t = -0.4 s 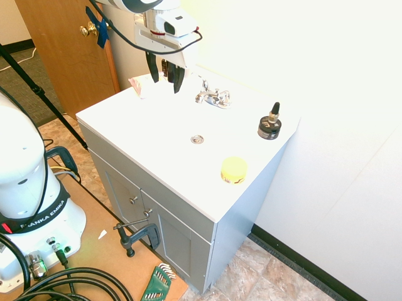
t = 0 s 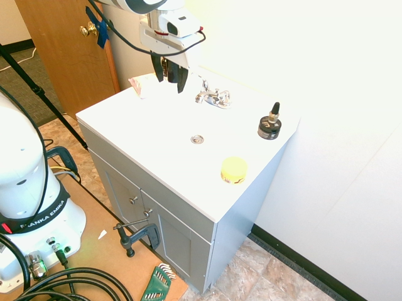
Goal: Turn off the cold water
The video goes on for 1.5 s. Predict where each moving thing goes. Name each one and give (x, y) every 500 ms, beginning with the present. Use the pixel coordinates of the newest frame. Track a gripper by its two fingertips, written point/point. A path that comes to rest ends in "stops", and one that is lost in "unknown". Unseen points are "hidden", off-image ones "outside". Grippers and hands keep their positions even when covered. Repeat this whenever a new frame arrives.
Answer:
gripper: (183, 92)/(166, 81) (215, 91)/(203, 78) (235, 108)/(225, 95) (251, 111)/(241, 99)

